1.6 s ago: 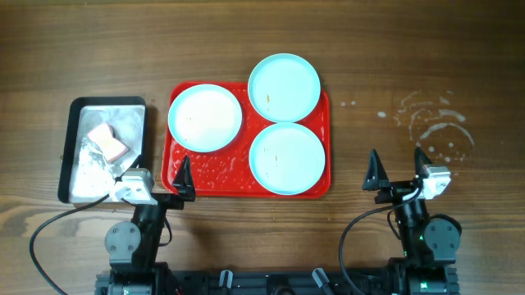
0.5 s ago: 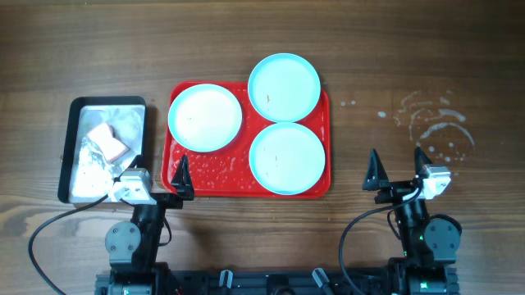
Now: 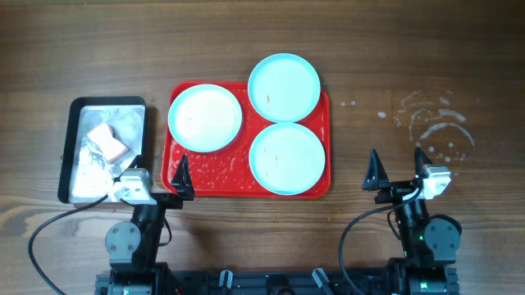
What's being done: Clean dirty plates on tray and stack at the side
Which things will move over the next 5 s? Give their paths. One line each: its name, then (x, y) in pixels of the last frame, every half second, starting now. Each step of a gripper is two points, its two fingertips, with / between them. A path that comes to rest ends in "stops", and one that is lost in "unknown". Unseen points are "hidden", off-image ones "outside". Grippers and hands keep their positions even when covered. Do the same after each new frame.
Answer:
robot's left gripper: (140, 157)/(182, 157) (140, 157)/(182, 157) (140, 157)/(182, 157) (140, 157)/(182, 157) (138, 154)/(180, 155) (136, 151)/(181, 156) (120, 121)/(170, 116) (119, 111)/(164, 98) (95, 134)/(127, 111) (102, 152)/(125, 133) (108, 142)/(117, 134)
robot's right gripper: (374, 150)/(415, 148) (374, 150)/(415, 148) (374, 150)/(415, 148) (374, 150)/(415, 148) (377, 147)/(420, 144) (375, 150)/(421, 138) (380, 121)/(429, 109) (354, 96)/(390, 105) (354, 98)/(390, 108) stops

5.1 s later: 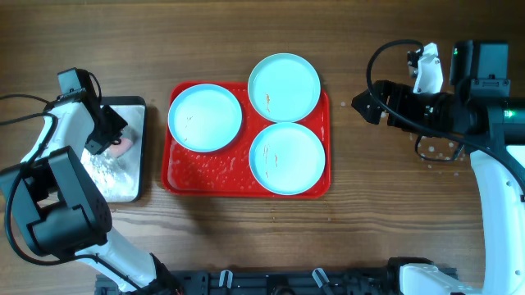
pink sponge: (114, 143) (109, 138) (117, 123) (118, 120) (128, 120) (169, 124) (193, 144) (190, 145) (184, 139) (195, 142) (184, 158)
light blue plate: (205, 118) (205, 118) (205, 118) (205, 118) (205, 118) (202, 138) (202, 144) (201, 143) (202, 139) (203, 144) (202, 151)
robot's left gripper: (112, 138)/(113, 138) (101, 129)/(101, 129) (121, 122)/(121, 122) (113, 116)/(113, 116) (121, 113)/(121, 113) (172, 116)/(172, 116) (198, 144)/(198, 144) (178, 141)/(178, 141) (187, 153)/(187, 153) (207, 126)/(207, 126) (176, 159)/(176, 158)
robot's right gripper: (355, 102)/(391, 112) (355, 101)/(391, 111) (331, 94)/(367, 102) (221, 114)/(242, 118) (232, 120)/(242, 122) (237, 146)/(238, 146) (238, 147)/(238, 147) (237, 147)/(237, 147) (237, 147)/(237, 147) (239, 145)/(240, 145) (236, 147)/(236, 148)

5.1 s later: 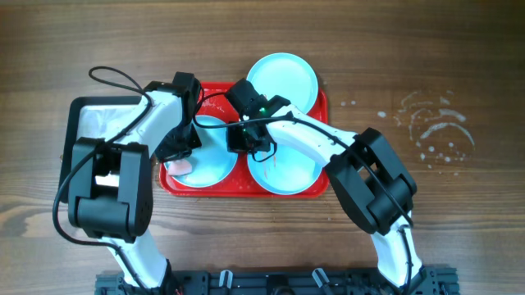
pink sponge: (179, 161) (202, 170) (191, 135) (183, 131) (175, 128) (174, 127) (173, 125) (195, 140) (192, 144) (200, 137) hidden
light blue plate: (201, 152) (202, 151) (204, 135) (218, 119) (232, 103) (243, 70) (209, 121) (211, 128) (212, 126) stops
robot's left gripper: (175, 160)/(175, 160) (204, 167)/(204, 167) (187, 125)/(187, 125) (186, 122)/(187, 122) (169, 122)/(169, 122) (171, 121)/(171, 121) (171, 119)/(171, 119) (196, 144)/(196, 144) (188, 151)/(188, 151) (192, 124)/(192, 124) (184, 131)/(184, 131)
robot's right gripper: (236, 148)/(236, 148) (237, 147)/(237, 147) (238, 143)/(238, 143) (251, 135)/(251, 135) (281, 102)/(281, 102) (271, 74)/(271, 74) (244, 112)/(244, 112) (245, 120)/(245, 120) stops

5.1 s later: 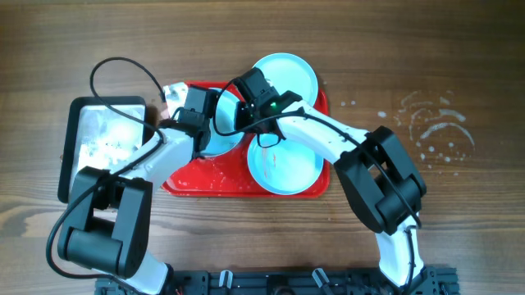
pink sponge: hidden (188, 162) (192, 155) hidden (193, 152) stops
light blue plate: (212, 123) (223, 105) (238, 90) (249, 80) (246, 104) (264, 121) (269, 130) (263, 130) (323, 120) (399, 107) (440, 132)
robot's left gripper: (179, 122)/(179, 122) (176, 155)/(176, 155) (186, 150)/(186, 150) stops
robot's right gripper: (245, 121)/(245, 121) (244, 121)/(245, 121) (274, 83)/(274, 83) (268, 81)/(269, 81) (255, 95)/(255, 95) (300, 86)/(300, 86) (311, 118)/(319, 120) (288, 142)/(300, 147) (293, 140)/(293, 140) (430, 139)/(430, 140) (449, 159)/(456, 176)

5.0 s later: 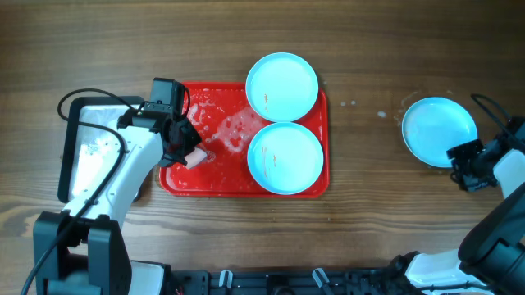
pink sponge: (193, 152) (193, 152) (193, 152) (190, 145) (186, 143) (186, 143) (188, 148) (192, 153) (205, 158) (201, 147) (197, 164)
light blue plate: (285, 158) (285, 158) (285, 158) (261, 157) (231, 148) (229, 149) (222, 149) (213, 150) (210, 151) (210, 144) (213, 153)
robot's left gripper: (185, 148)/(185, 148) (185, 145)/(185, 145) (185, 145)/(185, 145) (183, 137)/(183, 137) (179, 135)/(179, 135) (179, 135)/(179, 135) (184, 137)/(184, 137) (205, 160)/(205, 160) (216, 137)/(217, 137) (188, 138)/(188, 138) (198, 161)/(198, 161)
robot's right gripper: (449, 159)/(456, 176) (339, 129)/(357, 136) (314, 162)/(326, 166) (292, 168)/(295, 169) (248, 154)/(258, 155) (262, 147)/(276, 148) (247, 150)/(247, 150) stops

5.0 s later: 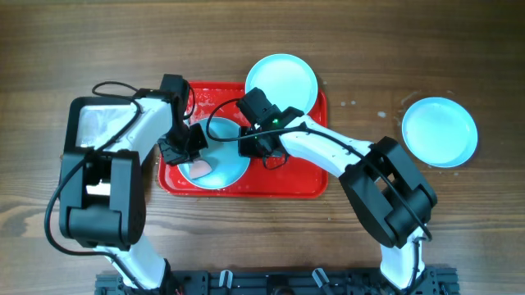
pink sponge: (197, 164) (215, 133) (193, 168) (192, 154) (195, 145) (199, 156) (224, 134) (218, 139) (188, 167) (209, 137) (194, 146)
light blue plate: (213, 153) (217, 141) (209, 157) (209, 154) (209, 150) (212, 143) (217, 132) (210, 143) (207, 157) (213, 138) (208, 146)
robot's left gripper: (198, 161)/(198, 161) (223, 129)/(223, 129) (191, 166)/(191, 166) (190, 138)/(190, 138) (184, 140)/(184, 140) (193, 152)/(193, 152) (226, 136)/(226, 136) (216, 136)/(216, 136) (187, 169)/(187, 169) (209, 133)/(209, 133) (215, 159)/(215, 159)

